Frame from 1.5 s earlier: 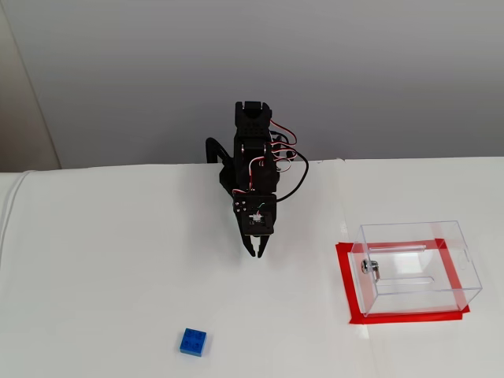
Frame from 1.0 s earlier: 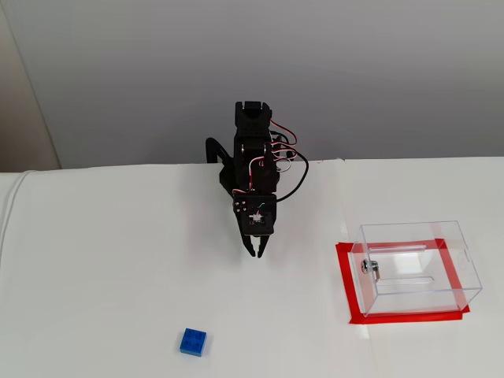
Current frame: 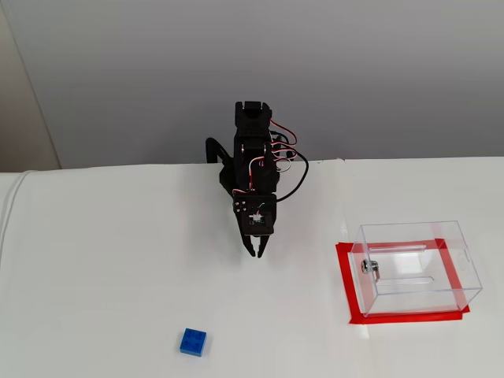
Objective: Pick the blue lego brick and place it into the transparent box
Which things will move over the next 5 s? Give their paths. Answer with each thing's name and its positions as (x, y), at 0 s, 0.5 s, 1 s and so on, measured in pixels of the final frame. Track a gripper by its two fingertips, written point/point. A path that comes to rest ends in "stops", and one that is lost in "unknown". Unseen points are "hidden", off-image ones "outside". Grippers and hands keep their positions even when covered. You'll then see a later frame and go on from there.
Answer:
black robot gripper: (254, 256)/(259, 257) (254, 256)/(259, 257) (254, 256)/(259, 257) (254, 256)/(259, 257) (254, 256)/(259, 257) (254, 256)/(259, 257) (247, 255)/(252, 256) (231, 253)/(236, 256) (217, 251)/(222, 253) (212, 249)/(217, 252) (212, 249)/(217, 252)

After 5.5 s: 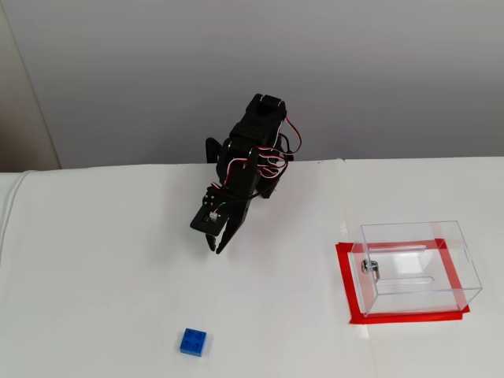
black robot gripper: (213, 250)/(217, 254) (210, 265)/(218, 269) (207, 280)/(218, 285) (194, 299)/(215, 303) (181, 314)/(211, 320) (175, 325)/(207, 334) (172, 332)/(205, 341) (170, 334)/(204, 344) (176, 337)/(204, 345) (182, 339)/(204, 345) (182, 339)/(204, 345)

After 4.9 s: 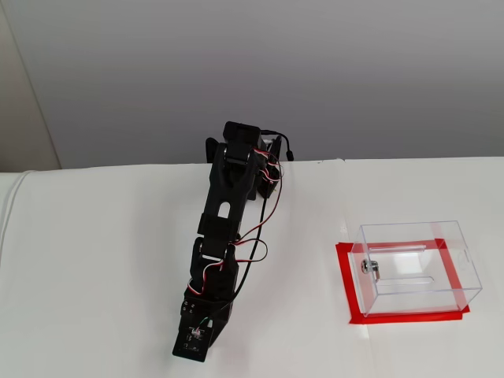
blue lego brick: hidden (194, 341) (212, 309) (260, 273) (337, 251) (390, 237) (412, 246) (403, 276) (408, 275) stops
black robot gripper: (182, 339)/(204, 345) (184, 339)/(206, 345) (198, 308)/(226, 312) (245, 277)/(274, 275) (322, 261)/(347, 248) (379, 248)/(395, 231) (406, 252)/(419, 233) (409, 259)/(424, 235) (413, 254)/(424, 235) (418, 246)/(424, 235) (406, 233)/(410, 230)

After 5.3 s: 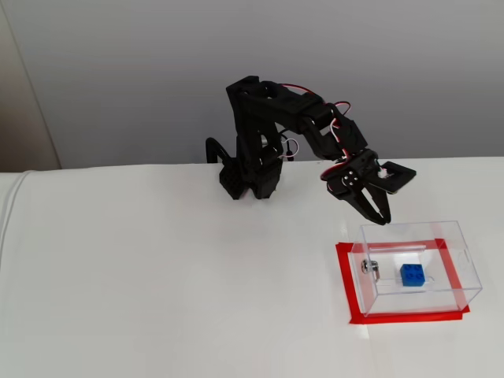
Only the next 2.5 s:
black robot gripper: (383, 224)/(388, 221) (309, 222)/(316, 221) (268, 235)/(275, 236) (259, 258)/(265, 259) (247, 258)/(253, 259) (247, 256)/(252, 257)

